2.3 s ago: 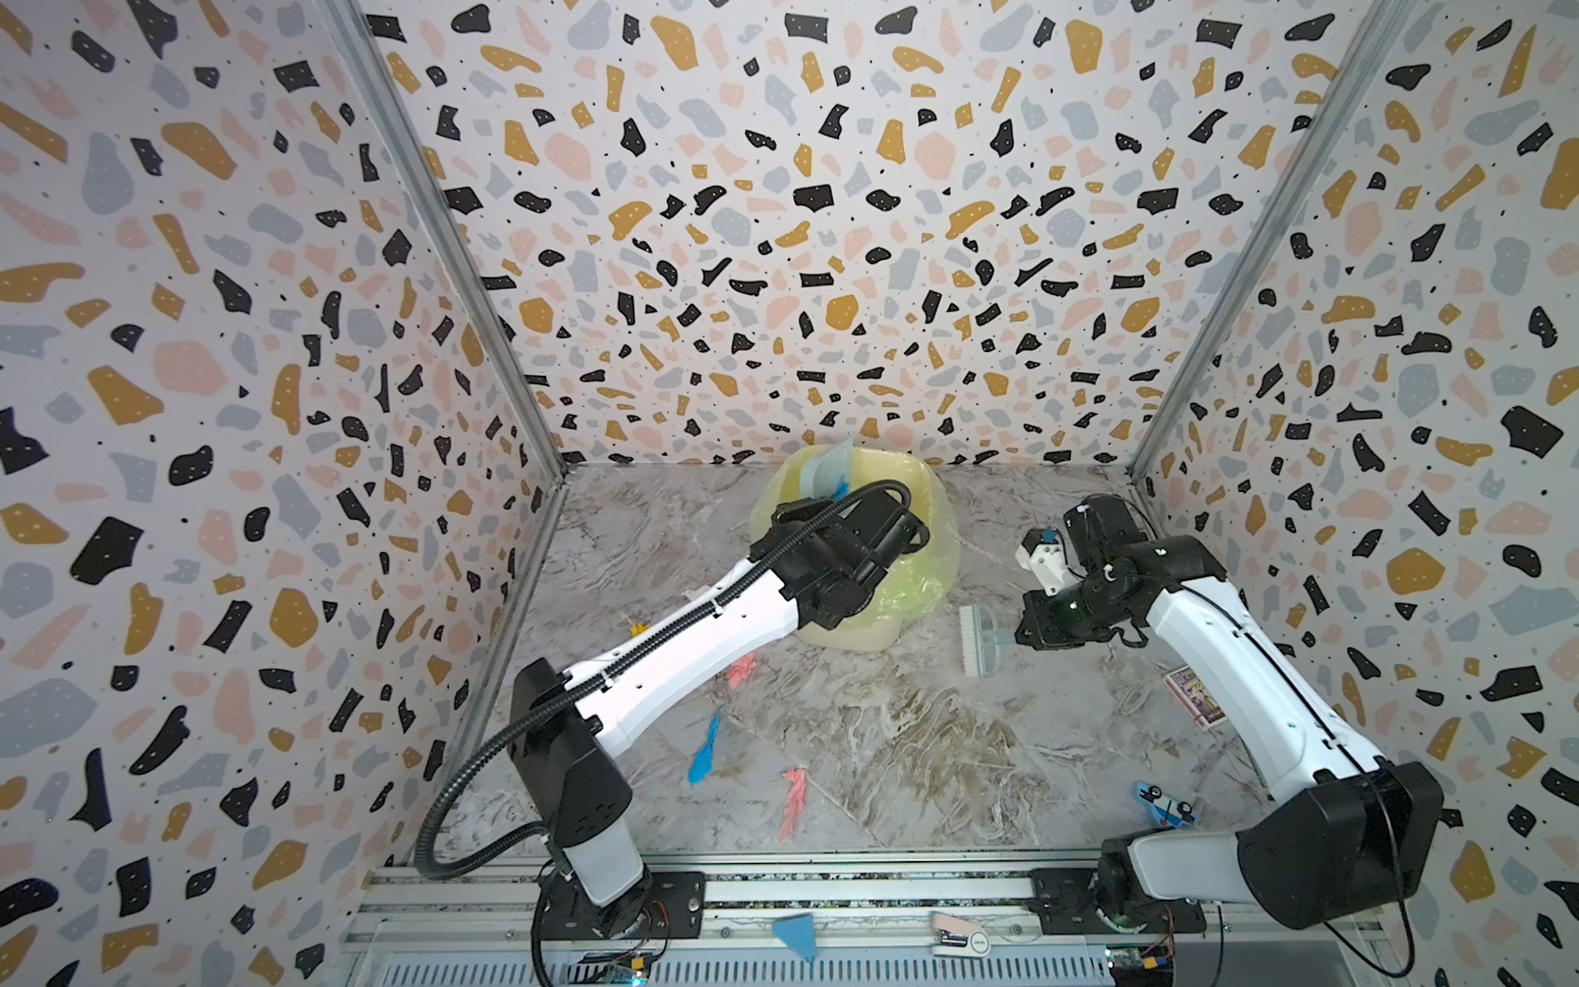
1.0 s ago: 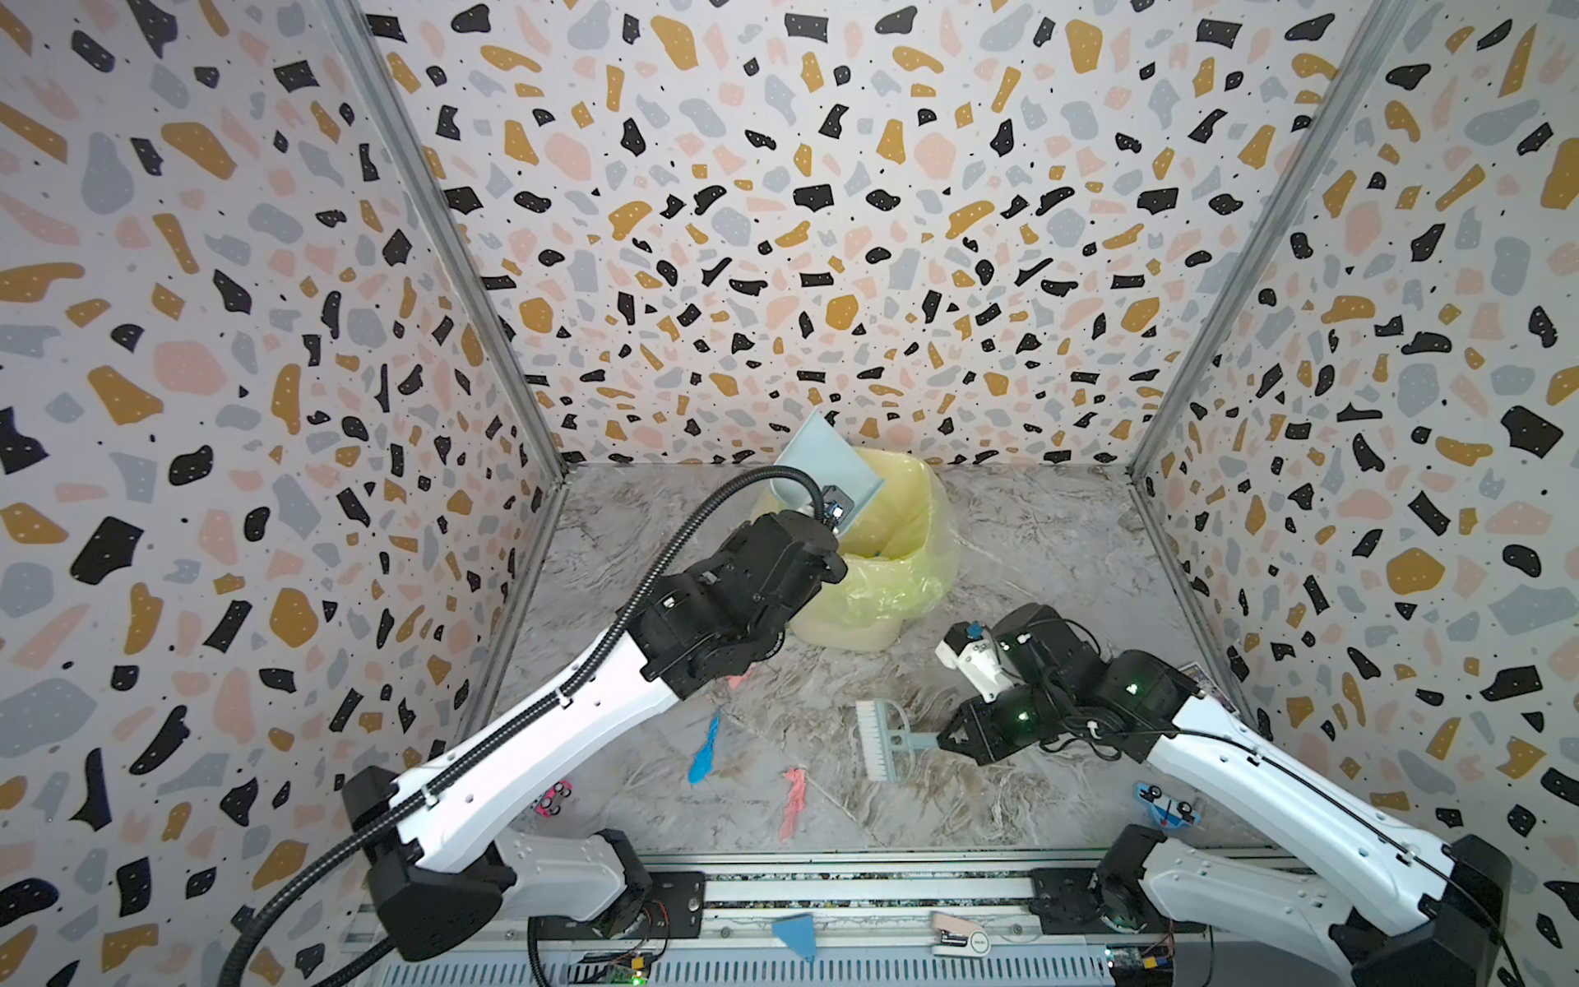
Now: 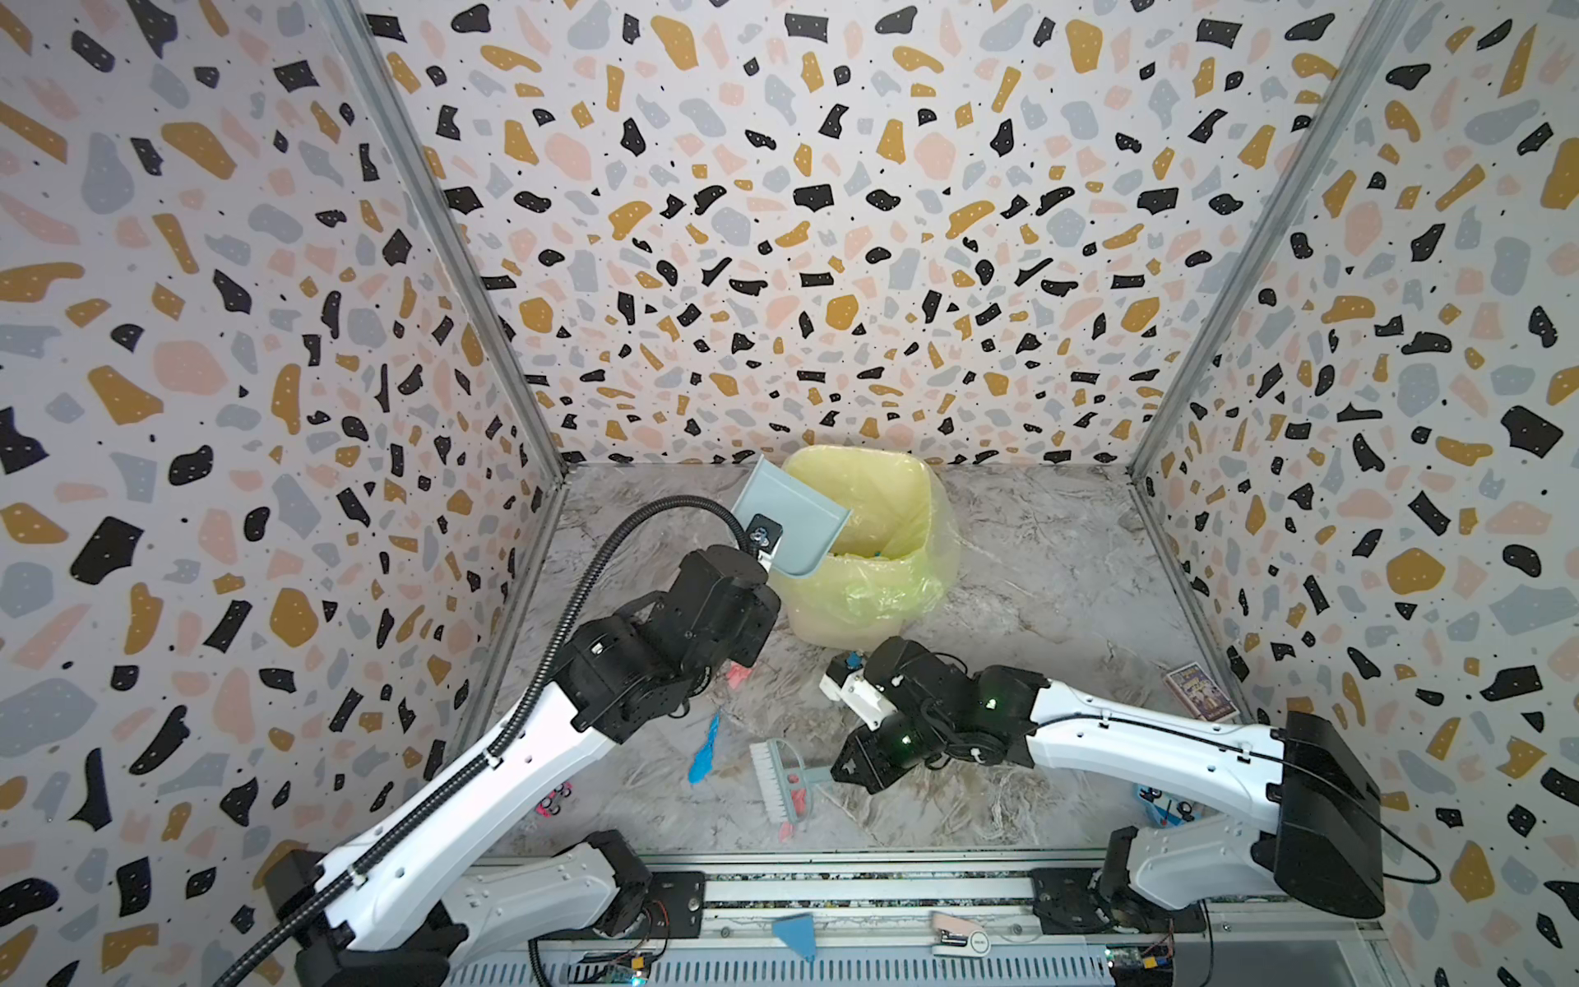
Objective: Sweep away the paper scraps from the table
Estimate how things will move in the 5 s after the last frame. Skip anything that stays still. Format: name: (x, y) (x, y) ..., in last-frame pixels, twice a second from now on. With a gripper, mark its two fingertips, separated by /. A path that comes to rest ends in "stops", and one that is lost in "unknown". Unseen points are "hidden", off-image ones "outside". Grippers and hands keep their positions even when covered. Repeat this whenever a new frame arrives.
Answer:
pale blue dustpan: (787, 518) (807, 548) (856, 629) (857, 717) (854, 769) (854, 788) stops
small pale blue hand brush: (787, 782) (876, 733) (925, 683) (954, 699) (940, 700) (938, 701) (930, 707) (896, 728) (881, 730) (873, 708) (872, 716)
pink paper scrap: (794, 799) (876, 758) (901, 738) (901, 738) (901, 738) (901, 738) (901, 738) (876, 753) (854, 750) stops
robot's left gripper: (740, 585)/(753, 592) (757, 609)/(769, 616) (796, 685)/(807, 694) (792, 781)/(803, 790) (793, 817)/(804, 826) stops
robot's right gripper: (830, 771)/(833, 769) (908, 729)/(912, 728) (958, 685)/(962, 684) (981, 699)/(985, 698) (955, 694)/(959, 692) (949, 694)/(953, 692) (939, 703)/(943, 701) (907, 720)/(911, 718) (899, 720)/(903, 717) (893, 703)/(896, 701) (877, 716)/(881, 714)

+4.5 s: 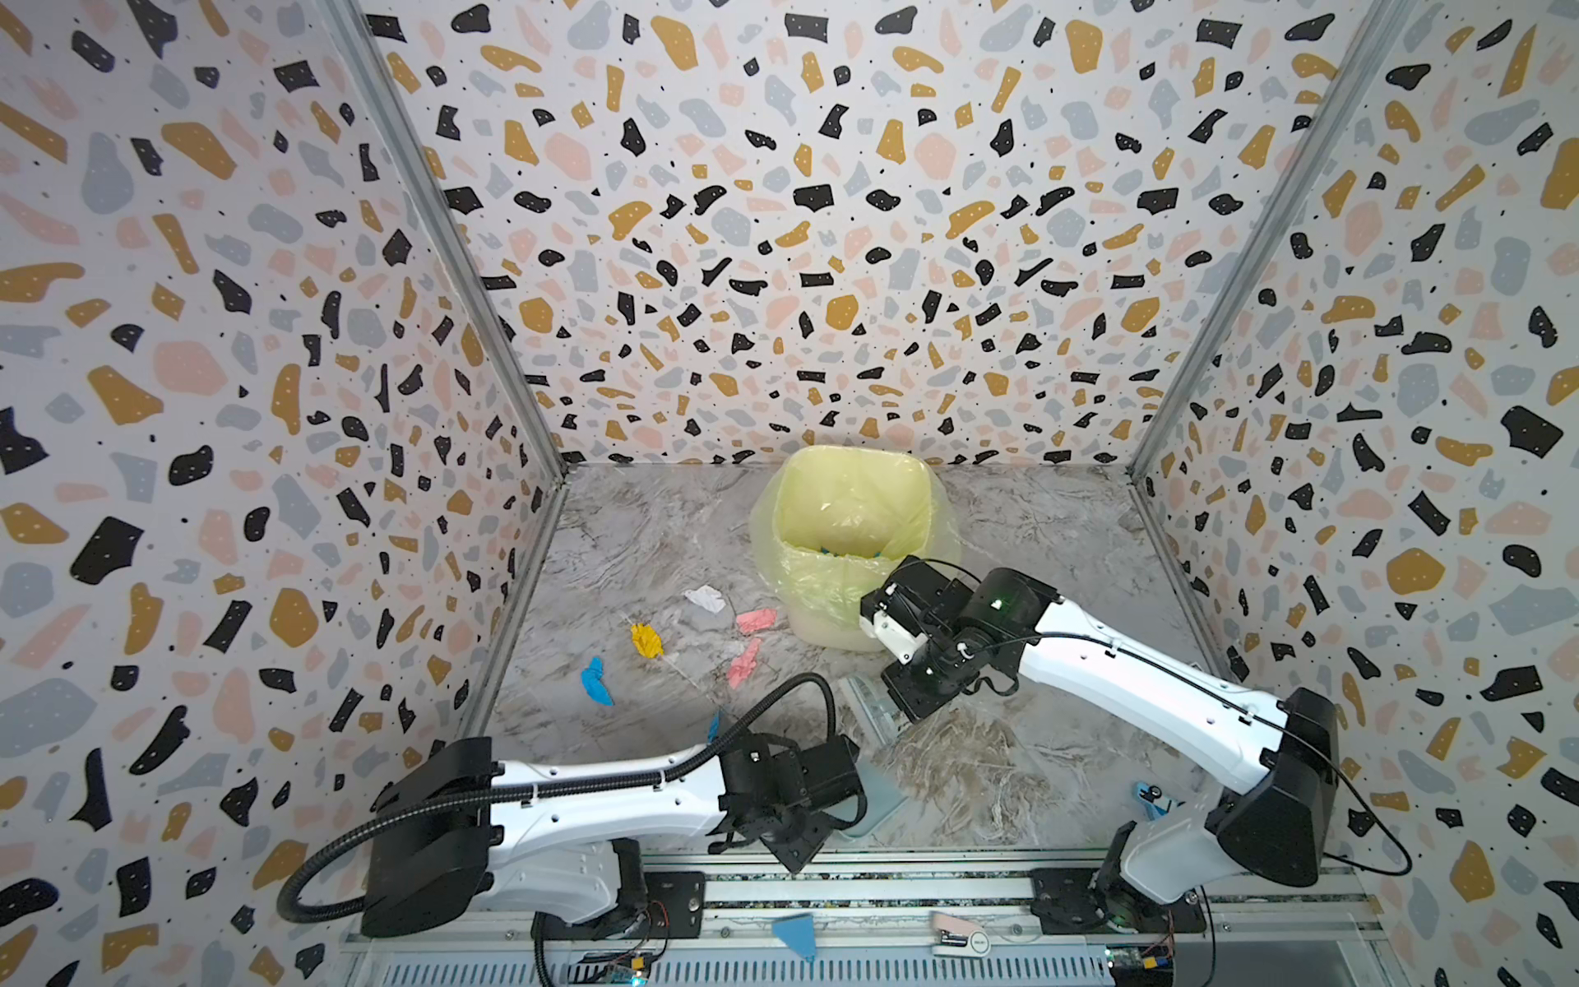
pale blue dustpan: (856, 790) (856, 790) (857, 782) (859, 763) (859, 718) (847, 664) (806, 591) (750, 516) (775, 477) (803, 478) (825, 473)
small pale blue hand brush: (873, 708) (872, 716) (880, 700) (897, 675) (928, 656) (954, 652) stops
pink paper scrap: (854, 750) (854, 750) (855, 747) (856, 734) (853, 693) (841, 649) (802, 588) (769, 532) (801, 499) (837, 490) hidden
robot's left gripper: (794, 829)/(804, 839) (797, 828)/(806, 838) (796, 821)/(806, 831) (799, 795)/(809, 805) (794, 758)/(804, 768) (786, 723)/(797, 733) (748, 661)/(763, 669) (696, 589)/(711, 596) (726, 535)/(740, 543) (763, 518)/(774, 528) (771, 497)/(779, 509)
robot's right gripper: (893, 703)/(897, 701) (877, 716)/(881, 714) (899, 695)/(902, 693) (930, 666)/(934, 664) (973, 643)/(977, 642) (988, 658)/(992, 658) (991, 667)/(995, 667) (991, 667)/(995, 667) (993, 663)/(997, 663) stops

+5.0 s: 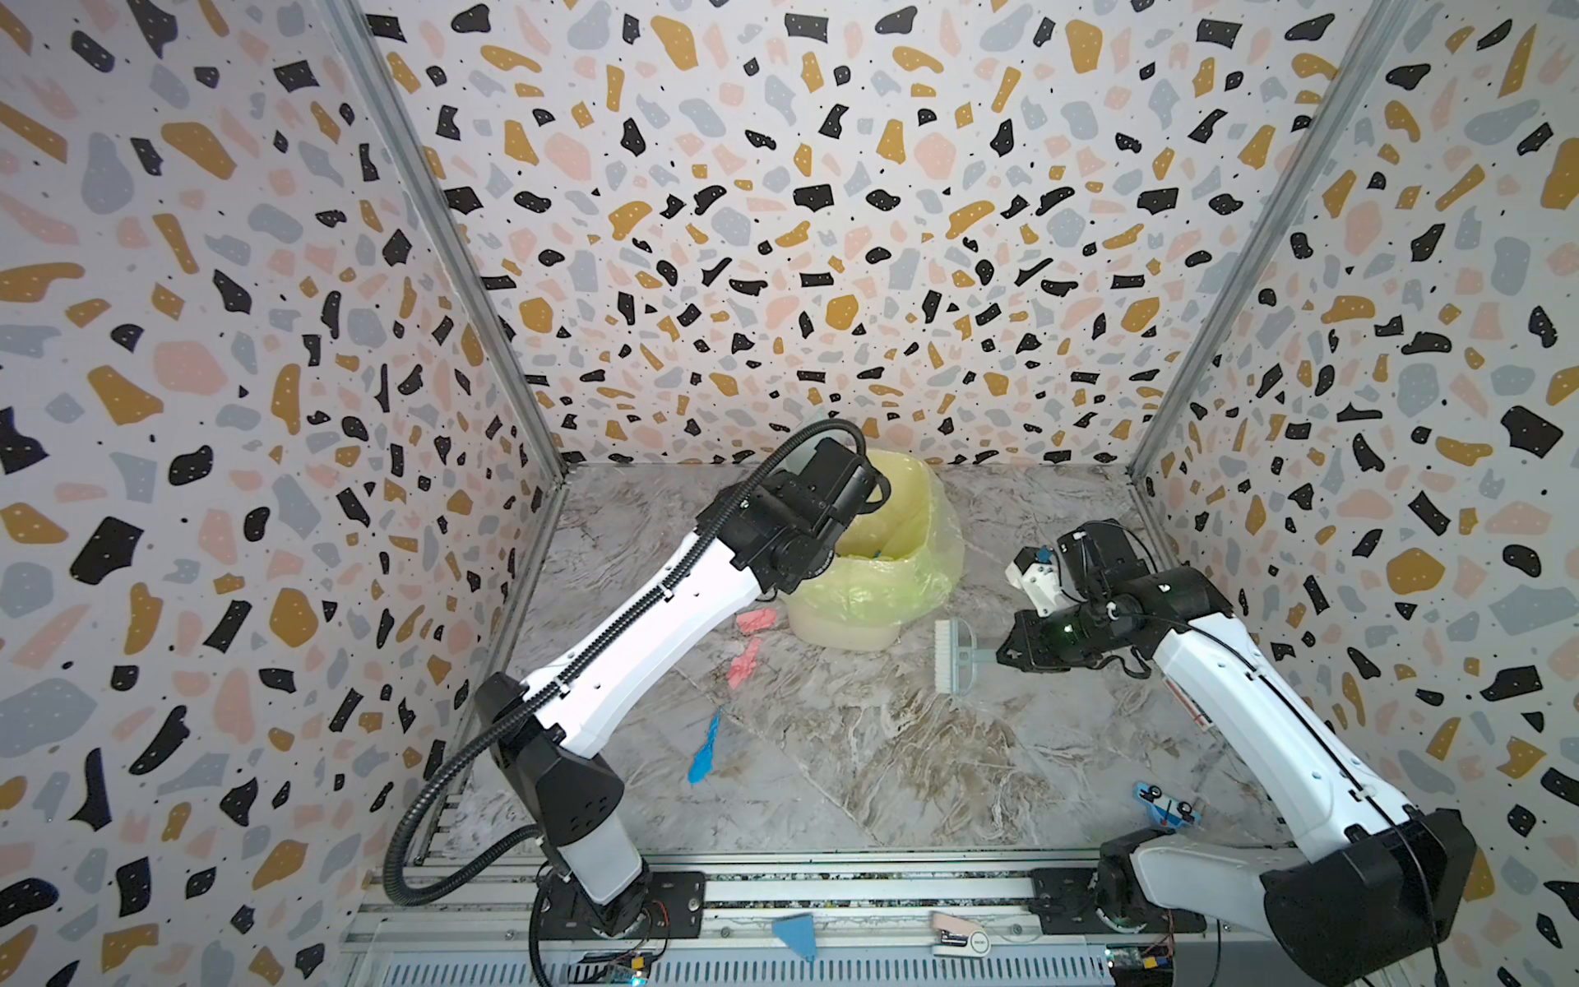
pale blue dustpan: (824, 474) (836, 462) (839, 448) (781, 465) (761, 508) (735, 527) (735, 551) (752, 568) (764, 586) (786, 631) (812, 699)
small pale blue hand brush: (962, 656) (960, 654) (951, 672) (869, 724) (751, 758) (690, 753) (737, 755) (813, 747) (807, 738) (883, 722) (927, 697)
long blue paper scrap: (706, 750) (706, 750) (706, 750) (706, 750) (706, 750) (706, 750) (743, 746) (810, 740) (812, 738) (883, 729) (884, 730)
robot's left gripper: (770, 499)/(777, 510) (794, 497)/(798, 510) (795, 493)/(801, 505) (731, 529)/(744, 537) (713, 578)/(727, 584) (689, 594)/(703, 600) (693, 622)/(707, 627) (710, 634)/(723, 639) (718, 651)/(731, 657) (741, 694)/(753, 699) (762, 756)/(774, 763)
robot's right gripper: (997, 654)/(1000, 654) (995, 651)/(999, 651) (990, 672)/(993, 672) (914, 727)/(917, 726) (800, 751)/(803, 750) (735, 736)/(737, 736) (778, 743)/(780, 743) (860, 739)/(863, 740) (844, 731)/(848, 731) (919, 717)/(923, 717) (955, 689)/(959, 689)

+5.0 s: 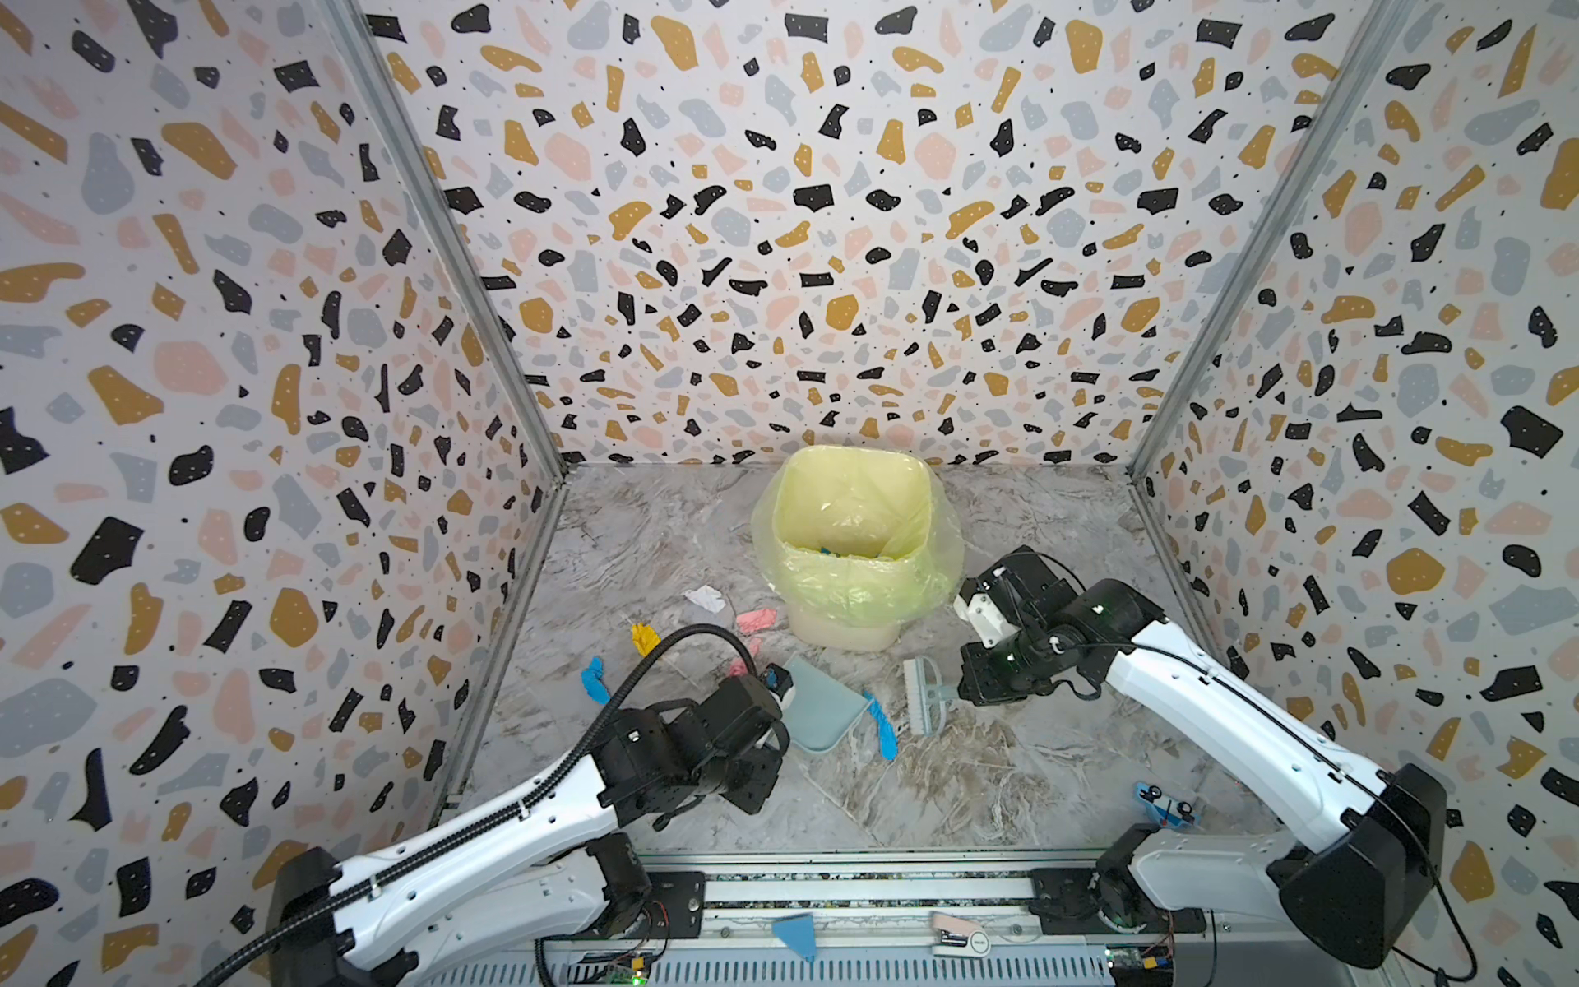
pale blue dustpan: (814, 703) (824, 741) (825, 757) (827, 765) (829, 767) (829, 767) (829, 767) (829, 767) (832, 762) (831, 730) (827, 681)
small pale blue hand brush: (930, 696) (920, 693) (908, 695) (895, 703) (881, 701) (859, 707) (867, 715) (866, 722) (868, 687) (890, 660) (921, 645)
long blue paper scrap: (883, 730) (881, 725) (881, 725) (879, 726) (872, 730) (857, 768) (854, 777) (854, 781) (855, 776) (861, 739) (869, 685)
robot's left gripper: (763, 760)/(774, 768) (766, 787)/(778, 795) (766, 797)/(776, 805) (771, 802)/(781, 811) (772, 805)/(782, 815) (772, 806)/(782, 816) (772, 806)/(782, 816) (772, 806)/(782, 816) (773, 804)/(782, 813) (777, 782)/(787, 791) (775, 736)/(786, 745)
robot's right gripper: (956, 690)/(960, 690) (935, 685)/(939, 683) (917, 682)/(921, 680) (906, 688)/(910, 685) (893, 691)/(896, 688) (861, 696)/(864, 694) (890, 707)/(893, 705) (869, 713)/(873, 710) (878, 681)/(881, 679) (919, 641)/(923, 639) (955, 638)/(960, 637)

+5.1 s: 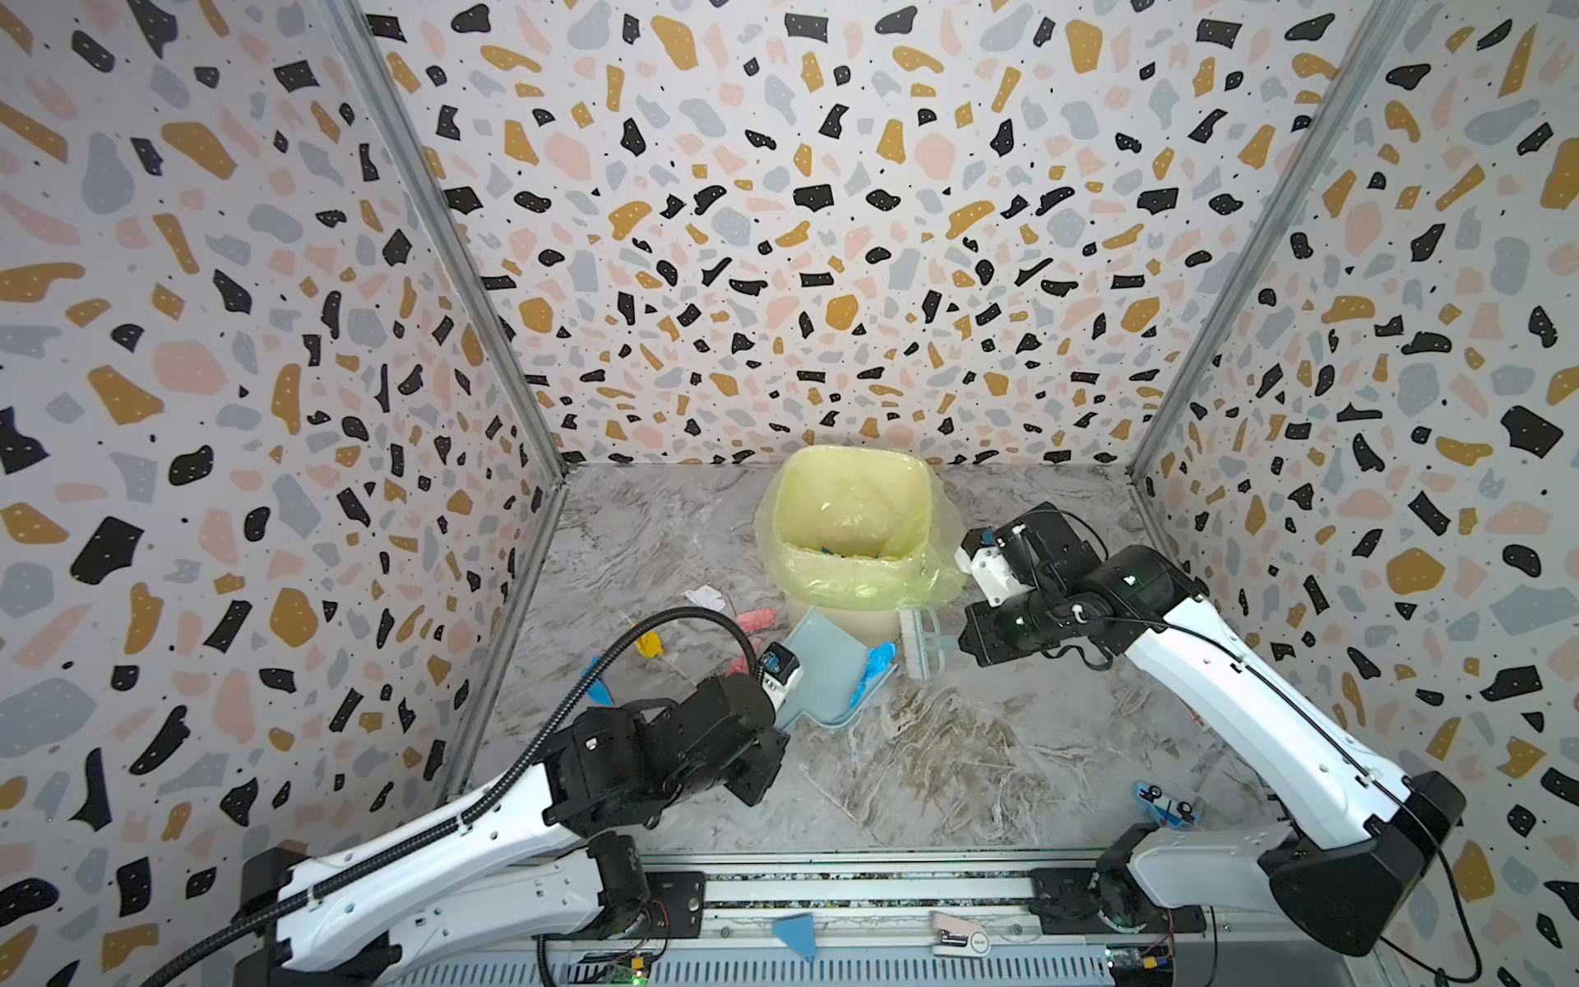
pale blue dustpan: (826, 671) (806, 609) (785, 548) (769, 507) (792, 486) (798, 482) (798, 479) (797, 479) (802, 459) (802, 452) (768, 507)
small pale blue hand brush: (928, 642) (935, 660) (943, 679) (949, 678) (952, 676) (952, 667) (951, 665) (950, 664) (950, 674) (899, 702) (804, 711)
long blue paper scrap: (871, 674) (856, 613) (841, 553) (809, 516) (822, 498) hidden hidden hidden hidden hidden hidden
robot's left gripper: (773, 731)/(785, 739) (761, 688)/(774, 696) (736, 624)/(751, 632) (724, 574)/(738, 581) (742, 539)/(755, 547) (758, 523)/(769, 533) (759, 510)/(768, 522) (755, 519)/(760, 531) (761, 491)/(764, 503) (748, 510)/(759, 520) (719, 578)/(733, 584)
robot's right gripper: (958, 643)/(962, 642) (966, 668)/(970, 668) (974, 682)/(978, 681) (985, 682)/(989, 682) (987, 678)/(990, 678) (986, 663)/(990, 663) (986, 657)/(990, 657) (987, 661)/(990, 661) (986, 670)/(990, 670) (942, 706)/(945, 706) (848, 713)/(850, 713)

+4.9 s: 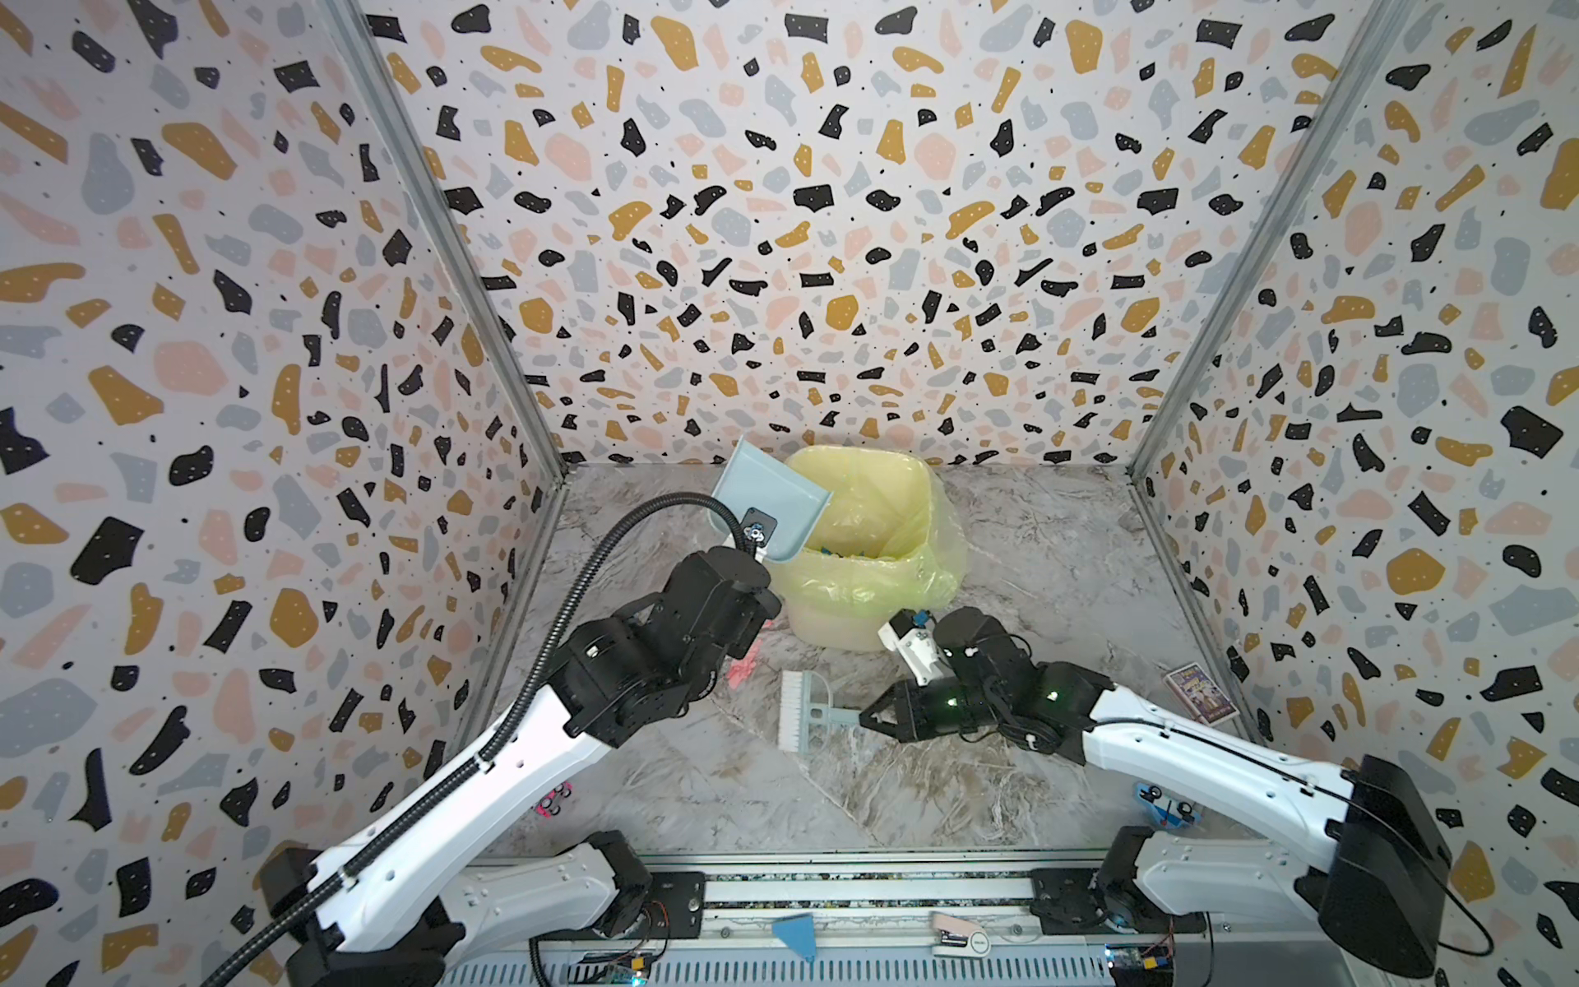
pale blue dustpan: (770, 503) (757, 533) (761, 545) (767, 553) (779, 569) (802, 604) (820, 640) (838, 675) (854, 712) (866, 753) (879, 762)
small pale blue hand brush: (812, 713) (755, 701) (740, 683) (776, 694) (811, 705) (797, 692) (834, 705) (871, 718) (913, 713) (970, 659) (985, 669)
pink paper scrap: (743, 664) (743, 664) (747, 666) (769, 676) (801, 689) (813, 708) (846, 716) (879, 724) (910, 726) (935, 711) (935, 711)
robot's left gripper: (722, 571)/(736, 578) (713, 602)/(727, 608) (715, 612)/(729, 618) (718, 618)/(732, 624) (731, 634)/(744, 641) (754, 676)/(767, 683) (779, 725)/(790, 734) (789, 751)/(800, 760) (792, 765)/(803, 774) (800, 785)/(809, 796) (817, 780)/(825, 792)
robot's right gripper: (861, 716)/(863, 716) (798, 702)/(800, 703) (773, 679)/(776, 681) (817, 702)/(819, 705) (857, 720)/(859, 723) (826, 692)/(829, 694) (889, 720)/(891, 722) (932, 710)/(934, 712) (954, 703)/(957, 704) (993, 659)/(997, 660) (999, 655)/(1003, 655)

